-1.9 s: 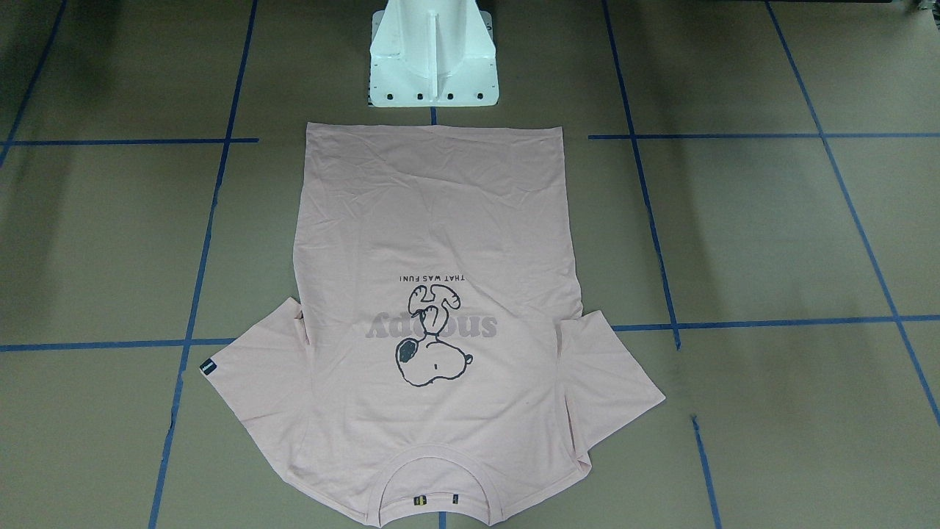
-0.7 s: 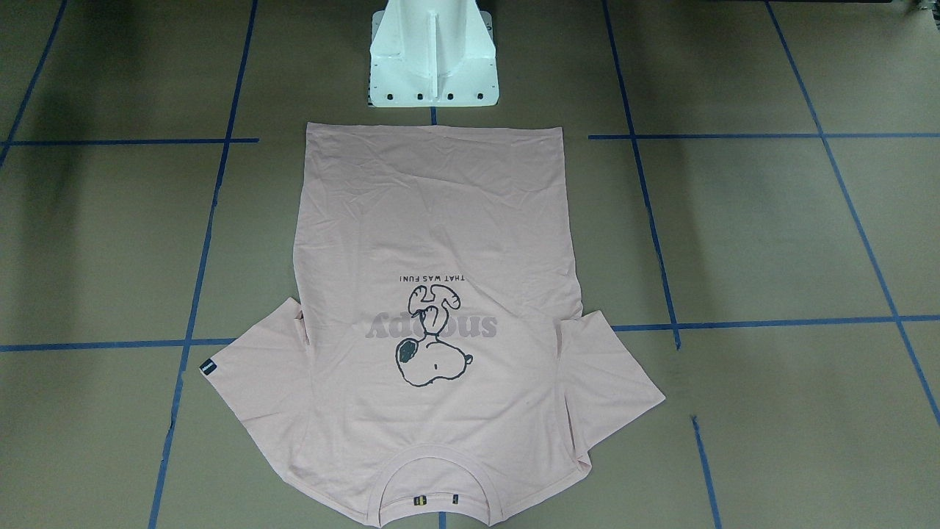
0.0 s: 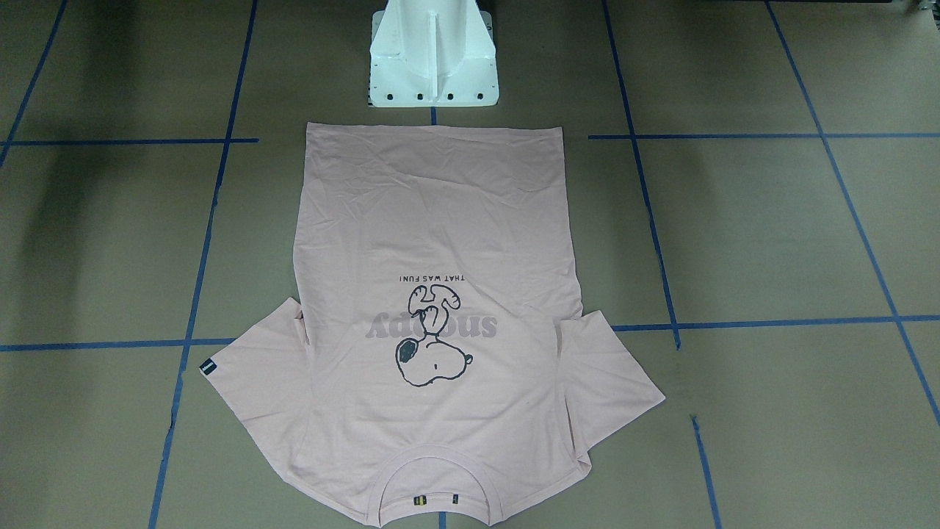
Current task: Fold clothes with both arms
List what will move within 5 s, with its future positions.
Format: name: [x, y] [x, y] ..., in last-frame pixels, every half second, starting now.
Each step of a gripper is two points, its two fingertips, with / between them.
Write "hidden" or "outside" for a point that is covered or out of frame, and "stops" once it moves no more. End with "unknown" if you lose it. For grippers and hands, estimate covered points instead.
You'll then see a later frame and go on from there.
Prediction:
robot's left gripper: outside outside/[919, 288] outside/[906, 287] stops
robot's right gripper: outside [91, 370]/[21, 380] [191, 375]/[140, 376] [216, 375]/[175, 376] [228, 369]/[191, 369] [226, 370]/[193, 369] [222, 372]/[222, 372] [235, 356]/[235, 356] [285, 355]/[285, 355] [349, 382]/[348, 382] [372, 383]/[360, 381]

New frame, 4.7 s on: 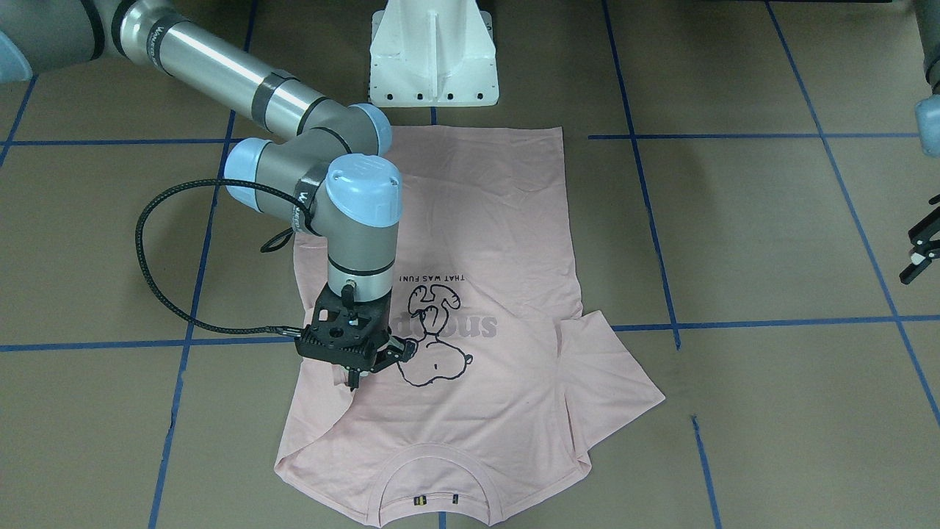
robot's left gripper: outside/[906, 284] outside/[906, 285] [924, 332]/[857, 299] [792, 353]/[747, 340] [699, 380]/[667, 377] [672, 394]/[644, 394] [670, 398]/[646, 398] [655, 398]/[654, 398] [639, 387]/[639, 387] [593, 361]/[592, 361] [538, 375]/[537, 375]
robot's right gripper: [356, 383]/[356, 383] [388, 384]/[358, 378] [370, 399]/[303, 395] [222, 422]/[145, 435] [134, 414]/[56, 436] [128, 410]/[50, 432] stops

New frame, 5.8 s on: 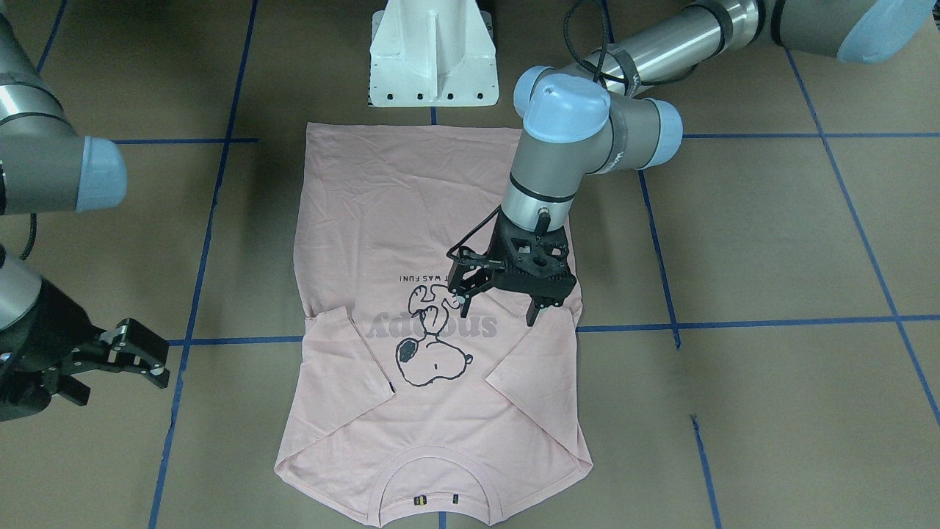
robot's left gripper: [526, 327]/[467, 319] [525, 253]/[468, 236] [538, 177]/[490, 163] [557, 137]/[519, 134] [567, 130]/[541, 130] [567, 131]/[548, 132] [564, 132]/[551, 133] [557, 132]/[555, 132] stops
robot's right gripper: [163, 383]/[89, 400] [282, 271]/[221, 275] [332, 156]/[282, 152] [344, 123]/[303, 121] [344, 117]/[304, 115] [344, 117]/[304, 114] [344, 117]/[304, 115] [342, 118]/[302, 116] [327, 124]/[294, 119] [316, 124]/[302, 120] [314, 126]/[299, 121]

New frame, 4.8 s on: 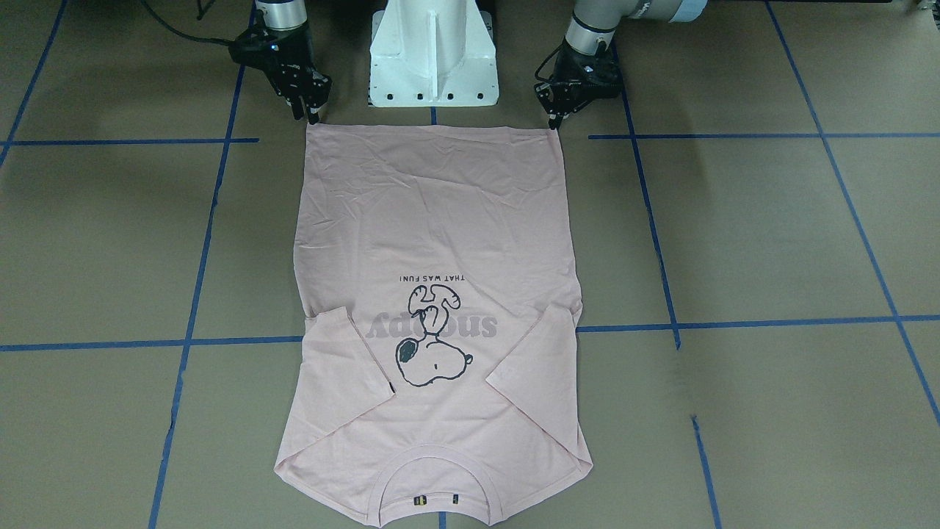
pink Snoopy T-shirt: [435, 323] [435, 323] [435, 323] [435, 323] [435, 323] [435, 270] [436, 210] [435, 197] [440, 227] [446, 264] [450, 286]
robot's left gripper: [552, 129]/[552, 129] [551, 128]/[550, 128] [550, 128]/[550, 128] [548, 127]/[548, 127] [547, 126]/[547, 126] [541, 101]/[541, 101] outside [539, 20]/[538, 20] [573, 118]/[572, 118] [610, 194]/[609, 194] [615, 275]/[614, 275]
robot's right gripper: [315, 124]/[301, 120] [314, 127]/[300, 122] [316, 127]/[302, 122] [315, 128]/[303, 124] [312, 127]/[312, 127] [302, 107]/[302, 107] [273, 18]/[273, 18] [279, 44]/[279, 44] [285, 143]/[285, 143] [287, 221]/[287, 221] [291, 324]/[291, 324]

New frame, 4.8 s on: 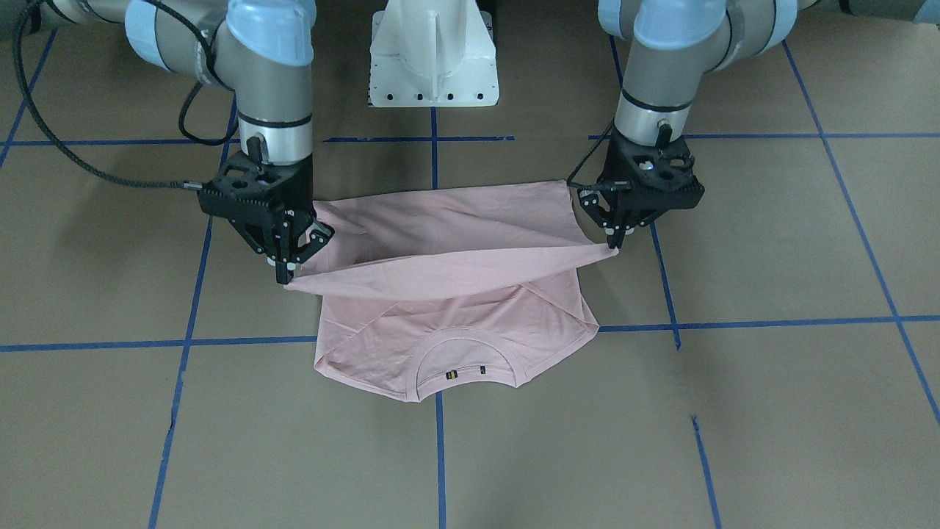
robot's left gripper: [613, 244]/[613, 244] [617, 309]/[617, 309] [641, 323]/[616, 320] [655, 263]/[599, 251] [608, 192]/[561, 186] [573, 177]/[543, 176] [572, 180]/[545, 181] [569, 183]/[550, 184] [566, 184]/[550, 184] [557, 184]/[557, 184] [578, 202]/[578, 202]
robot's right gripper: [286, 279]/[286, 279] [288, 372]/[288, 372] [305, 390]/[266, 383] [297, 365]/[234, 363] [293, 354]/[229, 354] stops

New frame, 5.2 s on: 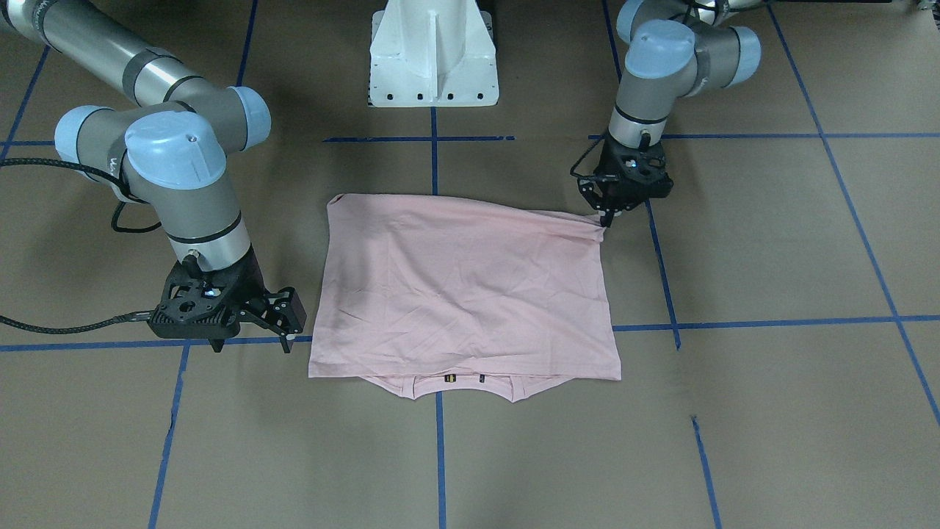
pink Snoopy T-shirt: [464, 295] [509, 333] [541, 361] [552, 371] [558, 376] [558, 376] [558, 376] [558, 376] [555, 375] [545, 371] [535, 367]
robot's left gripper: [605, 226]/[605, 226] [670, 325]/[670, 325] [716, 440]/[716, 440] [745, 454]/[731, 452] [753, 436]/[693, 421] [750, 433]/[688, 417] [752, 427]/[690, 410] stops
robot's right gripper: [288, 348]/[225, 348] [290, 346]/[228, 345] [292, 345]/[230, 343] [314, 337]/[255, 332] [396, 335]/[342, 327] [451, 322]/[406, 316] [451, 309]/[413, 304] [445, 307]/[415, 303] [439, 308]/[419, 305] [430, 308]/[427, 307] [417, 302]/[414, 302]

